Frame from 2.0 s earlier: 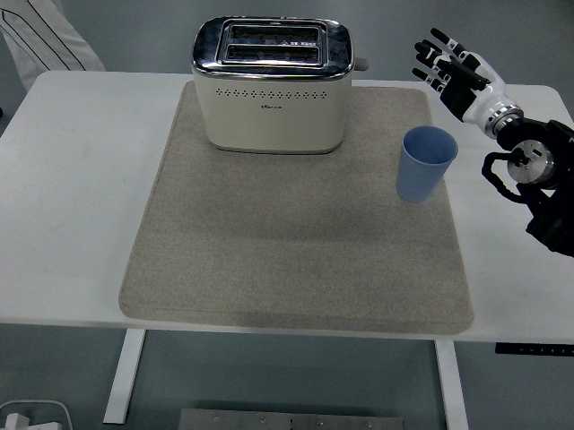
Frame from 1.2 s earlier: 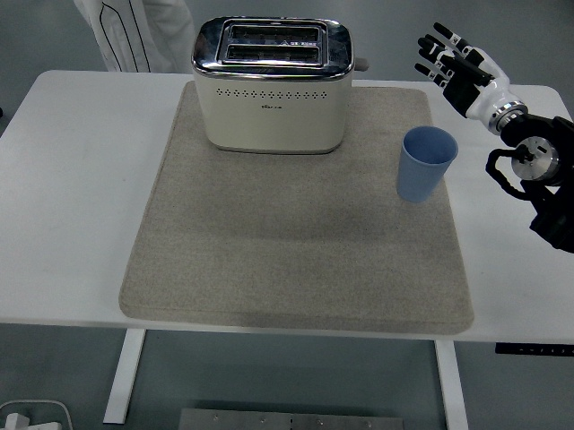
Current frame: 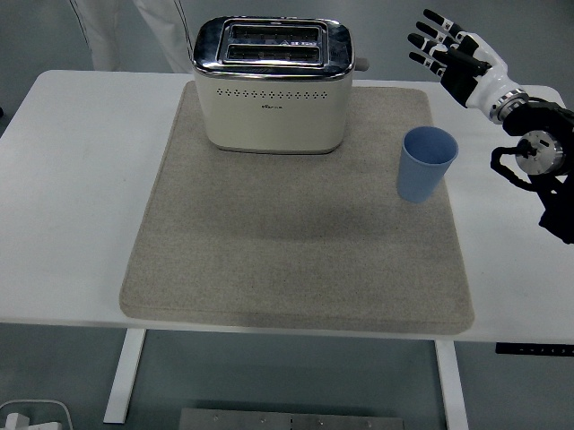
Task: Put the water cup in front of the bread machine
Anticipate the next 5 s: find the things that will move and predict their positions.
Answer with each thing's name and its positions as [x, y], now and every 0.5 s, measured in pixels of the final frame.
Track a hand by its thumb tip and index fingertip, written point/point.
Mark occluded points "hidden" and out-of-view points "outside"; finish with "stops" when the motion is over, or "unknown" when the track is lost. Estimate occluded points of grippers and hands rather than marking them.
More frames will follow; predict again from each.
blue plastic cup: [425, 163] [425, 163] [425, 163] [425, 163] [425, 163] [422, 165] [417, 167] [417, 167] [419, 167] [416, 167] [392, 147]
black and white robot hand: [435, 54]/[425, 12] [433, 61]/[443, 17] [457, 117]/[462, 68] [451, 152]/[454, 101] [431, 164]/[436, 114] [410, 168]/[416, 119] [403, 171]/[409, 121] [402, 172]/[409, 121] [405, 170]/[410, 123] [405, 164]/[405, 127] [381, 143]/[381, 115]

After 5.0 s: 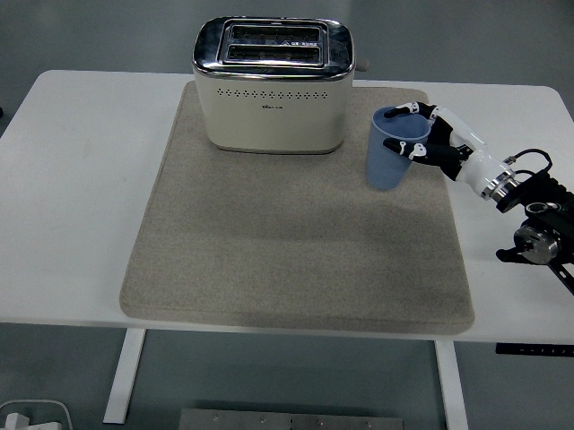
blue plastic cup: [396, 147] [326, 158] [287, 151] [297, 155] [298, 154] [294, 164] stops
black and white robot hand: [384, 142]/[385, 115] [311, 160]/[310, 130] [270, 155]/[271, 121] [279, 160]/[280, 124] [279, 159]/[280, 120] [276, 172]/[277, 125] [275, 177]/[277, 123] [274, 181]/[274, 124] [272, 184]/[271, 126] [274, 175]/[275, 116] [274, 175]/[274, 116]

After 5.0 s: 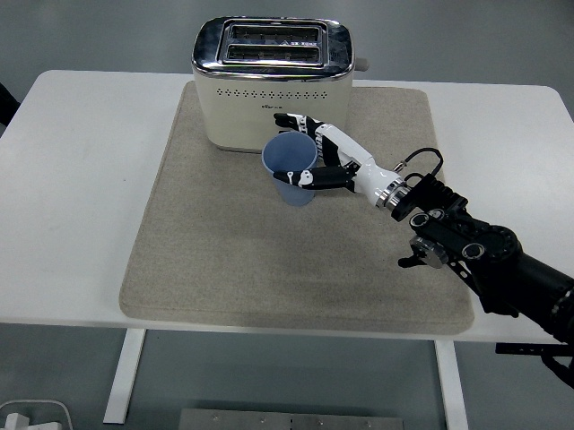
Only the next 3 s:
black and white robot hand: [274, 175]/[274, 116] [287, 168]/[289, 110] [314, 163]/[315, 107] [357, 158]/[359, 105] [394, 122]/[408, 76] [425, 73]/[442, 42] [433, 90]/[427, 67]

